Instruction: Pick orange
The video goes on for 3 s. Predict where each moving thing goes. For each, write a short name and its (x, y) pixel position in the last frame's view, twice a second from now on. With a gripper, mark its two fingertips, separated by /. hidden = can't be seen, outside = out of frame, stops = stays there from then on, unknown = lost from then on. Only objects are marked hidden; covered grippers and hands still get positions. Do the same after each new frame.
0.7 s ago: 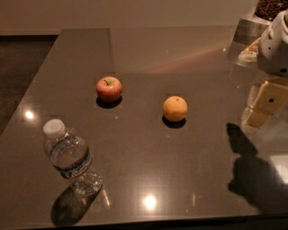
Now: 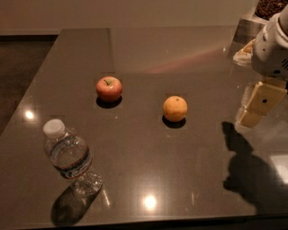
robot gripper: (240, 130)/(235, 58) (222, 131)/(221, 66) (204, 131)/(207, 73) (190, 130)/(196, 77) (176, 129)/(185, 82) (169, 124)/(177, 88) (166, 114)/(170, 93)

